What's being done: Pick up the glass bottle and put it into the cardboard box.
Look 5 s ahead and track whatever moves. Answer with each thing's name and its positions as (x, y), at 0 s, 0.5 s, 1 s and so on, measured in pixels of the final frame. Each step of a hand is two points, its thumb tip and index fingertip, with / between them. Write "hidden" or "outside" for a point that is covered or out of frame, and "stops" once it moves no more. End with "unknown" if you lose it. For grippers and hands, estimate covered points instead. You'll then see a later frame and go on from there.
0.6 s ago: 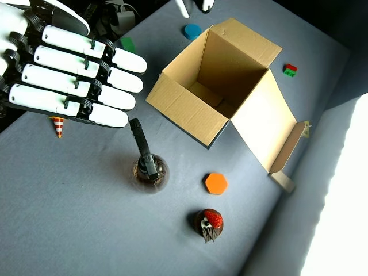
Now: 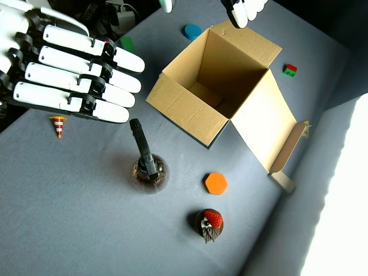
left robot hand: (87, 33)/(143, 66) (79, 66)/(149, 85) (72, 99)/(155, 103) (71, 130)/(163, 122) (94, 152)/(180, 144) (110, 159)/(191, 153) (121, 156)/(200, 152) (124, 155)/(199, 152) (128, 153)/(199, 151) (132, 154)/(192, 155) (135, 158)/(164, 158)
right robot hand: (167, 12)/(241, 26) outside outside outside (75, 10)/(136, 33) (75, 18)/(136, 41) (75, 32)/(135, 55) (83, 35)/(142, 55) (91, 37)/(150, 55) (95, 41)/(152, 56) (96, 47)/(152, 62)

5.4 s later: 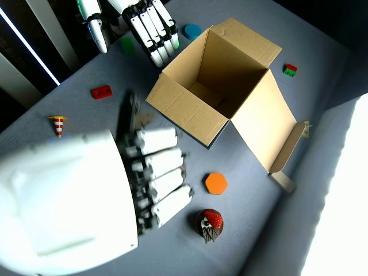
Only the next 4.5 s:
glass spray bottle with black nozzle: (151, 154) (147, 95) (179, 78) (200, 69) (211, 65) (220, 63) (219, 70) (218, 74) stops
left robot hand: (128, 148)/(161, 145) (127, 81)/(162, 84) (167, 48)/(196, 49) (192, 34)/(218, 33) (207, 32)/(232, 31) (218, 31)/(242, 31) (216, 38)/(239, 36) (219, 33)/(253, 30) (214, 20)/(257, 24) (143, 42)/(195, 84)
right robot hand: (105, 52)/(160, 66) (110, 54)/(164, 66) (111, 55)/(164, 66) (112, 55)/(164, 67) (112, 55)/(164, 67) (112, 55)/(164, 67) (112, 55)/(164, 67) (112, 55)/(164, 67) (107, 52)/(162, 65) (96, 42)/(155, 58)

